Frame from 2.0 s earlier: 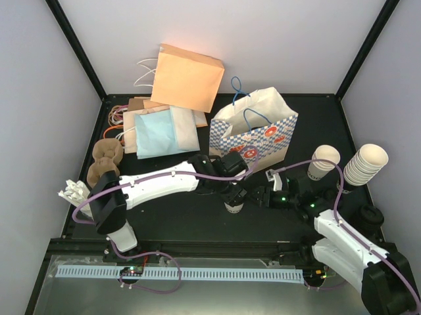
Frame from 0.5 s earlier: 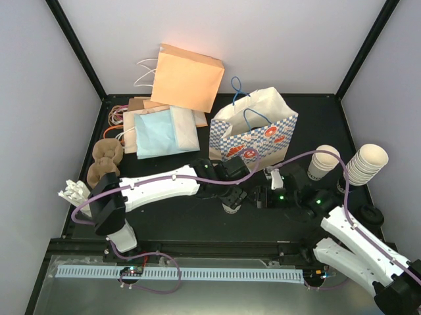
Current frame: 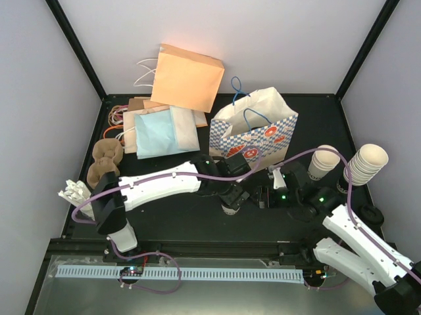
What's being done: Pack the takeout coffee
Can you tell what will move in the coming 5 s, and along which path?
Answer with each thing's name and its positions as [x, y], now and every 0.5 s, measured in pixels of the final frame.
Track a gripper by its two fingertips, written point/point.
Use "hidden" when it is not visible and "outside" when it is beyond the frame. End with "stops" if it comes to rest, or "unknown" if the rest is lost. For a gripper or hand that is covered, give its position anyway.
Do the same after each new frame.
white coffee cup with black lid: [231, 199] [231, 199] [231, 199] [231, 199] [231, 199] [231, 199] [231, 199] [227, 187] [242, 140] [263, 90] [280, 90]
left gripper: [226, 204]/[242, 201] [201, 186]/[209, 169] [184, 185]/[192, 167] [184, 183]/[191, 165] [180, 182]/[187, 162] [178, 182]/[184, 161] [178, 182]/[184, 161] [179, 182]/[186, 162] [195, 169]/[202, 152] [216, 151]/[224, 139] [242, 136]/[249, 128]
right gripper: [250, 205]/[250, 189] [239, 196]/[232, 180] [238, 198]/[226, 186] [234, 205]/[220, 193] [233, 207]/[217, 195] [233, 207]/[216, 195] [232, 207]/[216, 195] [231, 197]/[217, 182] [245, 154]/[239, 134] [263, 109]/[266, 84] [277, 108]/[280, 84]

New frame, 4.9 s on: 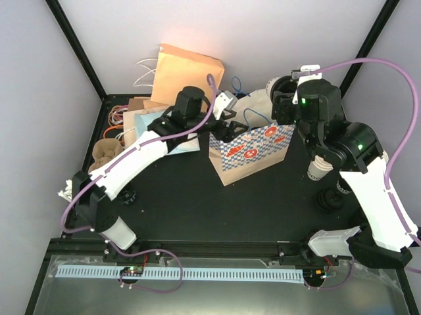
white coffee cup with black lid: [280, 89] [283, 98] [265, 122] [263, 148] [262, 165] [261, 173] [259, 178] [243, 188] [237, 194] [228, 195] [228, 190]
blue checkered paper bag: [252, 135] [251, 136] [250, 161] [250, 174] [249, 179] [248, 179] [247, 178] [234, 165] [234, 175] [227, 183] [229, 185]
coffee cup with black lid: hidden hidden hidden hidden hidden hidden hidden [249, 167] [247, 174] [248, 176] [250, 178]
left gripper: [239, 136]/[247, 127] [256, 136]/[261, 130] [257, 158]/[262, 153] [249, 177]/[254, 172] [238, 171]/[245, 165] [228, 157]/[236, 150] [223, 158]/[230, 153] [214, 153]/[220, 149] [210, 166]/[216, 162] [209, 172]/[215, 168] [215, 174]/[221, 169]
right gripper: [276, 107]/[280, 83] [278, 113]/[281, 91] [266, 135]/[264, 115] [265, 158]/[262, 138] [266, 174]/[262, 154] [267, 182]/[261, 162] [266, 186]/[261, 165] [250, 197]/[244, 176] [242, 205]/[238, 184] [227, 207]/[230, 187] [224, 200]/[233, 183]

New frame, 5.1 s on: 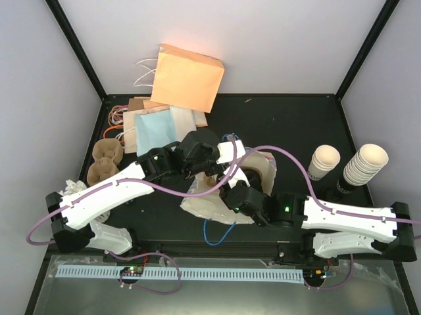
white coffee cup with black lid: [228, 188] [224, 187] [224, 187] [224, 187] [224, 186] [223, 186] stops
right gripper: [224, 198]/[234, 182] [219, 196]/[234, 182] [217, 194]/[234, 182] [217, 193]/[234, 181] [216, 192]/[235, 181] [214, 191]/[234, 180] [211, 190]/[230, 179] stops

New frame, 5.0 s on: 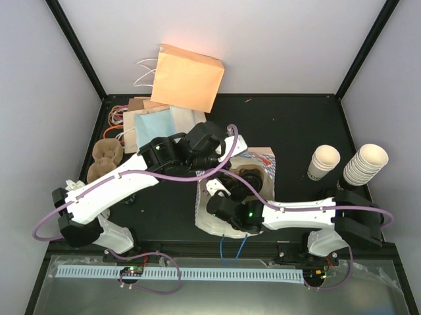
white coffee cup with black lid: [221, 186] [223, 189] [223, 198] [220, 201] [218, 197] [216, 189] [215, 184] [214, 181] stops
blue checkered paper bag: [236, 192] [236, 194] [237, 195] [238, 189] [235, 178] [233, 172] [231, 169] [230, 167] stops
brown pulp cup carrier: [236, 181] [237, 185] [236, 194] [233, 199] [233, 197] [233, 191] [231, 187] [230, 184] stops
coffee cup with black lid: [250, 181] [252, 185] [252, 191] hidden [248, 191] [247, 188] [246, 185] [245, 181] stops
left gripper: [222, 170]/[228, 165] [220, 167]/[228, 161] [216, 163]/[223, 157] [216, 160]/[224, 155] [220, 157]/[230, 151] [216, 150]/[227, 143] [204, 149]/[213, 139] [189, 151]/[197, 135] [174, 154]/[180, 132] [181, 161]/[191, 145] [193, 166]/[201, 155]
right gripper: [211, 190]/[230, 179] [214, 194]/[233, 182] [215, 205]/[231, 192] [219, 211]/[218, 194] [222, 205]/[210, 191] [221, 197]/[208, 184] [220, 193]/[207, 179] [220, 190]/[206, 176] [219, 187]/[206, 173] stops

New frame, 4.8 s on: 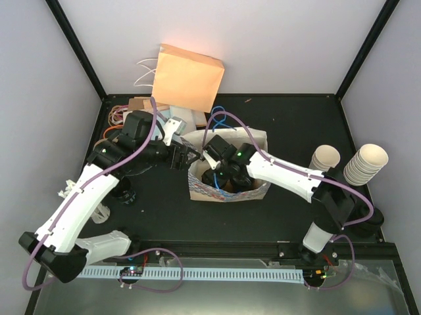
white coffee cup with black lid: [212, 179] [213, 178] [214, 176] [214, 174] [214, 174] [216, 172] [217, 172] stops
blue checkered paper bag: [228, 165] [228, 164] [229, 162] [231, 160] [231, 159] [234, 158] [236, 160] stops
coffee cup with black lid: [242, 179] [243, 179] [244, 178] [244, 175] [244, 174] [245, 172] [248, 173] stops
right gripper: [219, 187]/[205, 173] [219, 186]/[206, 172] [219, 184]/[205, 170] [219, 183]/[205, 168] [219, 182]/[205, 168] [220, 181]/[207, 167] [222, 180]/[208, 167] [224, 178]/[209, 166] [224, 175]/[210, 162] [227, 168]/[215, 151] [236, 160]/[226, 140]

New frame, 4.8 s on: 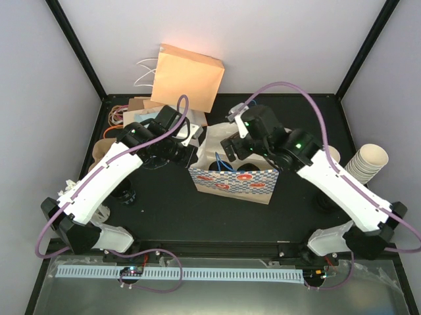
blue checkered paper bag: [238, 163] [238, 160] [239, 156] stops
left gripper: [195, 163]/[198, 157] [190, 156]/[195, 146] [186, 149]/[193, 135] [174, 155]/[179, 136] [145, 176]/[147, 157] [117, 189]/[123, 175] [98, 200]/[109, 188] [95, 203]/[106, 194] [93, 204]/[103, 198] [91, 201]/[98, 196] [87, 194]/[92, 191]
right gripper: [232, 161]/[222, 142] [244, 156]/[234, 136] [256, 151]/[246, 130] [261, 151]/[248, 128] [255, 158]/[237, 136] [254, 165]/[234, 144] [253, 166]/[233, 146] [253, 166]/[232, 145] stops

